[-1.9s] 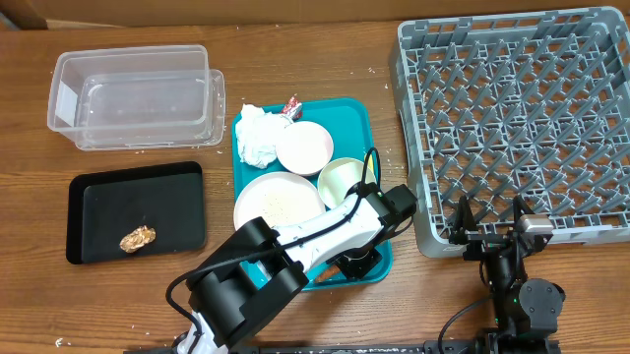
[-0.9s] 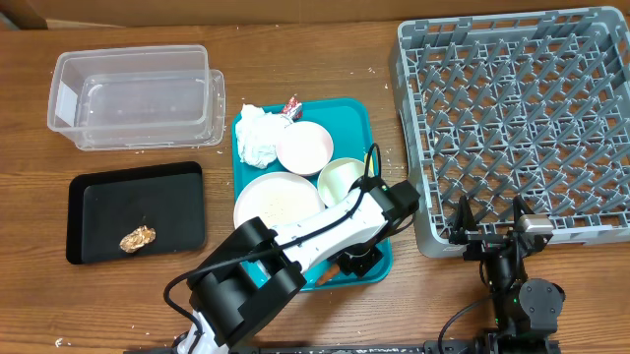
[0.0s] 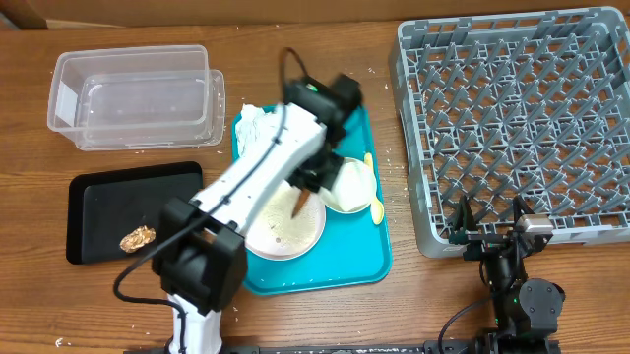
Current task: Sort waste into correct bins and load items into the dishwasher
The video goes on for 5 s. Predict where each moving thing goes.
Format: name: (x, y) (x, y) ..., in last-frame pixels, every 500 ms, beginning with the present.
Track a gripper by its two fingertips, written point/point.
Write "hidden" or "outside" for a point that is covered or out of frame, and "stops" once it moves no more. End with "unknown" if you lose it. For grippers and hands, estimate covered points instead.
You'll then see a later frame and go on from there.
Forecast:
orange carrot: (304, 195) (219, 177) (170, 181) (159, 203) (157, 210) hidden (157, 210) stops
robot's left gripper: (302, 187)/(308, 189) (211, 176)/(218, 175) (164, 176)/(171, 174) (145, 205)/(158, 198) (143, 206)/(167, 194) (211, 189)/(236, 183) (232, 181)/(253, 180) (243, 179)/(264, 183) (240, 198)/(258, 201) (243, 195)/(253, 198) (244, 192)/(254, 194)

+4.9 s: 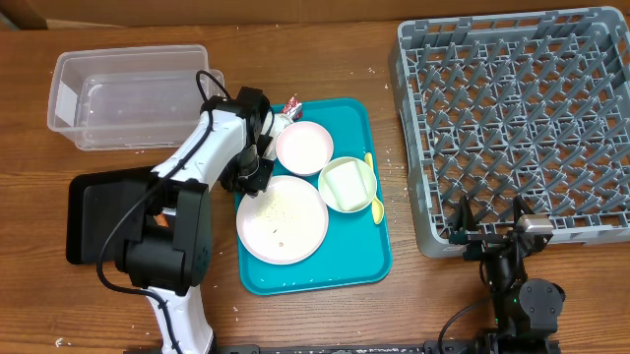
large pale pink plate: (282, 220) (282, 219) (287, 217) (291, 215) (295, 213) (285, 201) (251, 197) (202, 200) (153, 203) (124, 209) (109, 216)
small pink bowl: (304, 148) (304, 148) (303, 144) (302, 140) stops
pale green bowl with cup: (348, 185) (348, 184) (348, 177) (349, 170) (350, 163) stops
white rice: (279, 211) (279, 210) (283, 209) (287, 208) (291, 206) (282, 196) (252, 194) (207, 198) (162, 202) (137, 206) (125, 210)
robot's left gripper: (244, 194)/(253, 196) (247, 191)/(254, 192) (252, 197)/(252, 197) (252, 204)/(252, 204) (253, 202)/(254, 202) (243, 194)/(244, 194) (213, 191)/(214, 191) (160, 199)/(160, 198) (108, 225)/(108, 225) (84, 246)/(84, 246) (69, 255)/(69, 255)

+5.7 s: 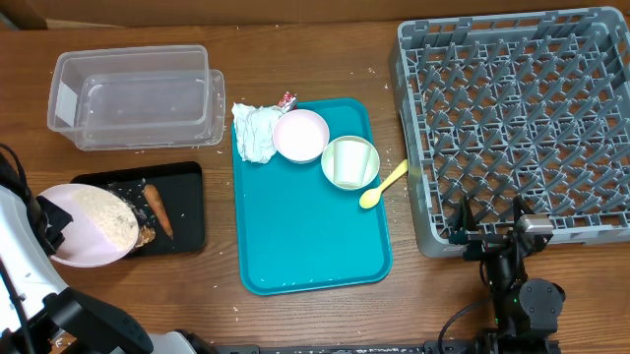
large pale pink plate: (87, 225) (69, 226) (66, 223) (68, 219) (71, 216) (72, 213) (71, 211) (69, 206) (66, 197) (62, 189) (64, 185)
white rice: (108, 216) (97, 218) (95, 216) (101, 214) (108, 212) (113, 210) (116, 210) stops
robot's left gripper: (47, 256)/(47, 256) (29, 257)/(30, 257) (25, 255)/(25, 255) (36, 240)/(36, 240) (34, 241)/(34, 241) (29, 234)/(29, 234) (29, 226)/(29, 226) (26, 223)/(26, 223) (13, 220)/(14, 220) (29, 196)/(29, 196) (33, 203)/(33, 203)

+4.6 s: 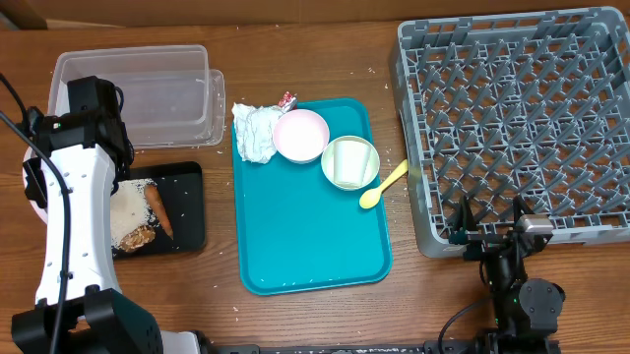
large pale pink plate: (61, 187) (65, 185) (67, 187) (85, 191) (105, 195) (84, 190) (78, 194) (159, 185) (280, 159) (303, 220) (304, 239)
robot's left gripper: (29, 197)/(30, 197) (37, 198)/(37, 198) (36, 201)/(37, 201) (45, 194)/(45, 194) (74, 198)/(74, 198) (36, 214)/(36, 214) (68, 200)/(69, 200) (79, 184)/(79, 184) (229, 166)/(229, 166) (260, 227)/(260, 227) (252, 237)/(263, 235)

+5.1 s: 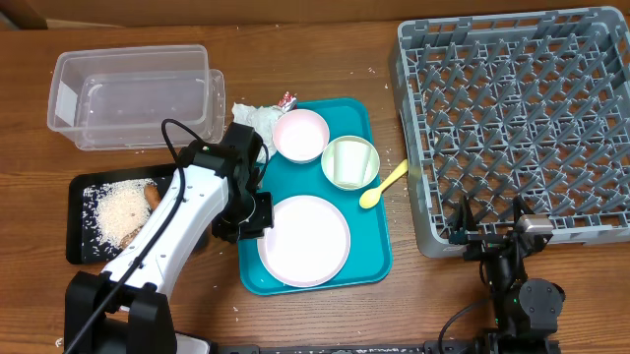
crumpled white napkin: (257, 132) (257, 132) (257, 132) (257, 132) (257, 132) (257, 132) (257, 133) (257, 134) (257, 131) (254, 114) (248, 88)
crumpled white napkin: (256, 134) (256, 134) (256, 134) (256, 134) (256, 134) (256, 134) (256, 134) (256, 134) (256, 131) (252, 116) (246, 92)
robot's left gripper: (256, 236)/(260, 236) (262, 154)/(291, 149) (278, 140)/(316, 128) (267, 156)/(308, 138) (248, 130)/(278, 121) (239, 124)/(270, 117) (247, 129)/(271, 124) (248, 136)/(271, 132) (258, 139)/(258, 139) (253, 107)/(253, 107) (228, 89)/(228, 89)

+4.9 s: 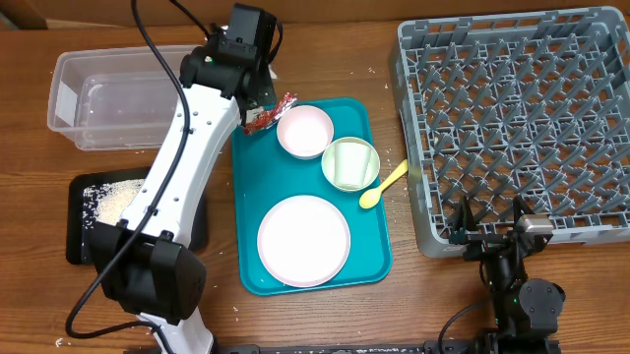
crumpled white napkin: (248, 88) hidden (175, 99) stops
crumpled white napkin: (246, 92) hidden (122, 181) stops
red foil wrapper: (269, 115) (269, 115) (269, 115) (269, 115) (269, 115) (269, 115) (269, 115) (269, 115) (236, 108) (195, 99) (154, 90)
robot's left gripper: (238, 93)/(238, 93) (148, 68)/(150, 68) (118, 101)/(161, 76) (191, 86)/(227, 77) (232, 96)/(267, 101) (232, 118)/(267, 134) (236, 120)/(263, 137) (241, 125)/(264, 141) (251, 129)/(251, 129) (257, 86)/(257, 86) (171, 67)/(171, 67)

